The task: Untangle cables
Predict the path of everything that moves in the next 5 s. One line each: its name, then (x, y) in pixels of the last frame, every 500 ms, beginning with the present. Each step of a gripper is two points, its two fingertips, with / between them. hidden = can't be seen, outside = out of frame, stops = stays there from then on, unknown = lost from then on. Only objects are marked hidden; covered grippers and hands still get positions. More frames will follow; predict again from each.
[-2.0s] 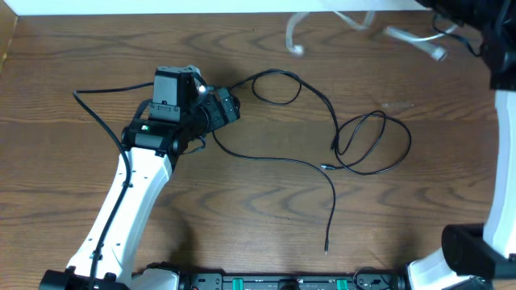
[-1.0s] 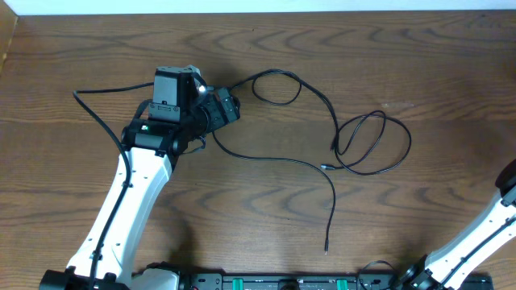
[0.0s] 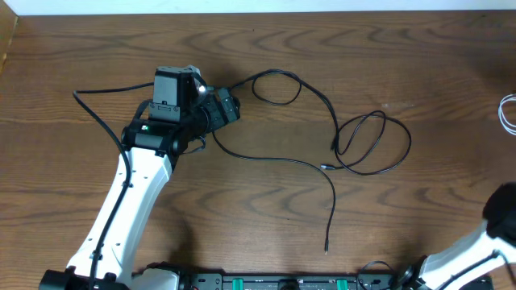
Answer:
short black cable: (332, 120) (332, 120) (332, 120) (332, 120) (332, 120) (336, 129) (337, 134) stops
robot's left gripper: (204, 116)/(237, 102) (204, 116)/(237, 102) (204, 116)/(237, 102) (204, 116)/(237, 102) (204, 116)/(237, 102) (204, 116)/(237, 102) (204, 115)/(237, 101) (206, 104)/(239, 91) (232, 98)/(270, 98) (252, 89)/(285, 91) (252, 97)/(280, 98)
robot's right gripper: outside (491, 60)/outside (363, 75)/(408, 83) (327, 67)/(355, 65) (324, 103)/(326, 102) (324, 81)/(324, 81) (320, 86)/(329, 81) (352, 88)/(381, 86) (363, 84)/(395, 86) (363, 78)/(397, 80) (362, 78)/(398, 79)

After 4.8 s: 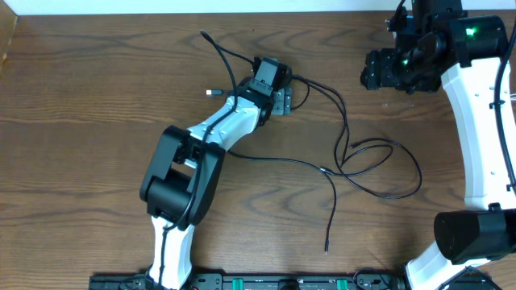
long black cable: (301, 144) (301, 144) (297, 153) (305, 161) (322, 157) (339, 146) (333, 154) (324, 165) (305, 157) (246, 153) (236, 146)
short black cable: (337, 134) (337, 134) (343, 141) (350, 154) (359, 156) (364, 150) (363, 161) (360, 176) (355, 177) (360, 159) (352, 145)
robot's left gripper: (251, 96)/(282, 98) (259, 94)/(269, 95) (252, 99)/(253, 99) (277, 98)/(279, 98) (268, 99)/(270, 99) (268, 93)/(297, 94) (288, 106)/(317, 100) (288, 92)/(290, 91) (222, 89)/(223, 88) (133, 91)/(134, 90) (160, 92)/(161, 91)
robot's right gripper: (363, 79)/(398, 80) (361, 75)/(399, 77) (347, 86)/(378, 89) (305, 101)/(322, 99) (342, 113)/(342, 113) (361, 90)/(361, 90) (344, 101)/(344, 101) (332, 123)/(332, 123) (350, 114)/(350, 114) (414, 98)/(414, 98) (411, 73)/(411, 73)

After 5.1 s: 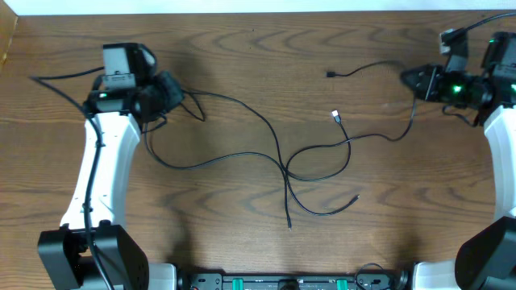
short black cable: (351, 142) (339, 150) (328, 157) (316, 165) (316, 165) (316, 165) (315, 166) (314, 166) (312, 166) (354, 132) (407, 90)
robot's left gripper: (175, 92)/(176, 92) (185, 99)/(187, 98) (179, 102)/(181, 101) (177, 102)/(178, 102) stops
robot's right gripper: (402, 76)/(405, 76) (355, 117)/(379, 123) (321, 147)/(325, 146) (279, 181)/(291, 174) (283, 191)/(306, 181) (275, 186)/(311, 176) (279, 193)/(293, 190) (276, 179)/(291, 177) (282, 168)/(284, 168) (288, 115)/(288, 115) (415, 42)/(415, 42)

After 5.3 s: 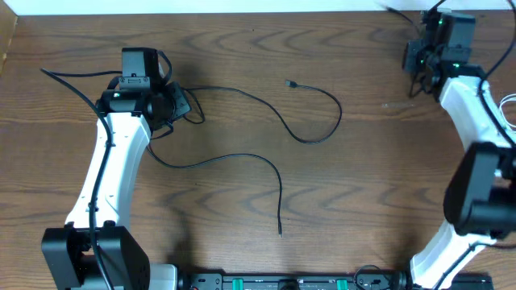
long black cable: (235, 135) (235, 135) (274, 122) (305, 122) (315, 141) (303, 152) (284, 139) (270, 136) (267, 136) (263, 135) (262, 135)
short black cable: (439, 64) (467, 87) stops
robot's left gripper: (176, 106)/(177, 105) (176, 106)/(177, 105) (232, 52)/(233, 52) (359, 11)/(361, 12) (306, 108)/(325, 106) (248, 115)/(276, 114) (216, 99)/(247, 93) (172, 82)/(205, 72) (171, 89)/(203, 78) (168, 100)/(201, 88) (166, 103)/(200, 90)
robot's right gripper: (422, 46)/(422, 46) (419, 63)/(460, 65) (376, 82)/(411, 94) (416, 98)/(448, 120) (388, 97)/(421, 113) (385, 145)/(418, 170) (371, 146)/(371, 146) (298, 127)/(298, 127) (248, 153)/(256, 144) (238, 161)/(258, 132) (228, 167)/(246, 139)

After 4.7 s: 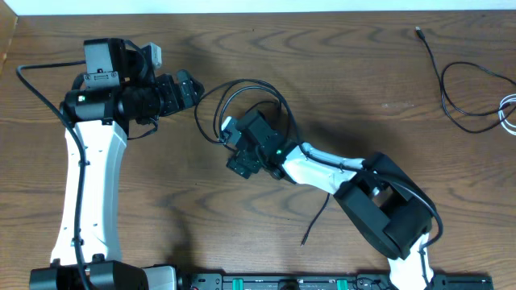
long black cable: (262, 135) (263, 137) (270, 145) (322, 113) (385, 81) stops
robot's left gripper: (168, 100)/(201, 88) (165, 107)/(199, 94) (165, 111)/(199, 98) stops
robot's right gripper: (231, 160)/(249, 130) (234, 160)/(248, 142) (241, 160)/(241, 160) (305, 112)/(305, 112) (360, 74)/(360, 74) (333, 79)/(365, 68) outside (426, 32)/(509, 10) (454, 103)/outside (436, 123)/(510, 116) (421, 144)/(486, 135)

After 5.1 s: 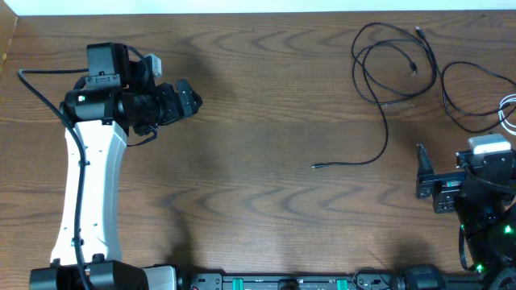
robot's left gripper: (165, 113)/(199, 100) (165, 113)/(199, 100) (165, 113)/(199, 100) (165, 113)/(199, 100) (165, 113)/(199, 100) (165, 113)/(199, 100) (143, 111)/(183, 100) (130, 149)/(177, 143) (136, 185)/(181, 182) (149, 174)/(189, 172) (151, 162)/(193, 165)
robot's right gripper: (420, 145)/(485, 136) (416, 153)/(478, 147) (399, 158)/(453, 155) (398, 160)/(446, 160) stops

